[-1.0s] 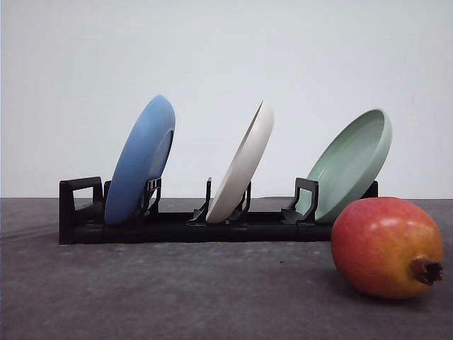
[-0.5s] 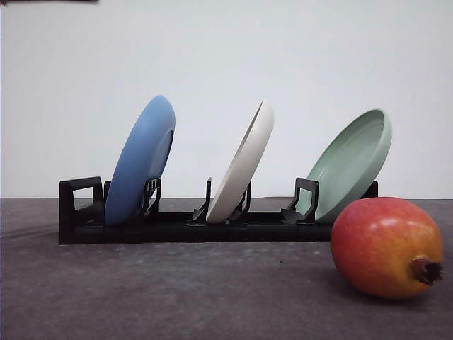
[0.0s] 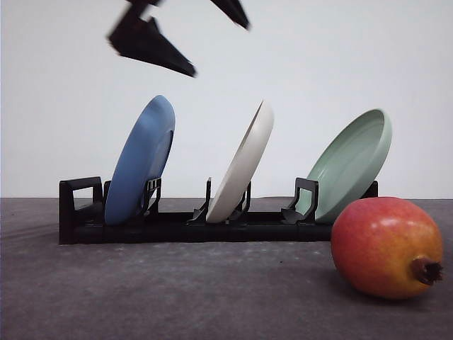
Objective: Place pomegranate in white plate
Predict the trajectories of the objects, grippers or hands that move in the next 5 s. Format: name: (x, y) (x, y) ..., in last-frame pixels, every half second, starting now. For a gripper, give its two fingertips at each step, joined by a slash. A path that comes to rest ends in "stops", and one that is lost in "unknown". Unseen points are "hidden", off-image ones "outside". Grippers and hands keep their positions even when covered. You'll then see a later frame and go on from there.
white plate: (241, 162) (241, 162) (241, 162) (241, 162) (249, 101) (201, 29) (163, 69) (158, 183) (154, 288) stops
robot's left gripper: (210, 72)/(246, 38) (254, 127)/(295, 112) (273, 145)/(290, 140) (284, 144)/(285, 144) (290, 78)/(290, 78) outside (249, 40)/(250, 40) (251, 301)/(252, 302) (234, 295)/outside (186, 135)/(248, 144) outside
robot's right gripper: outside outside outside outside outside outside outside outside outside outside (378, 100)/(431, 140)

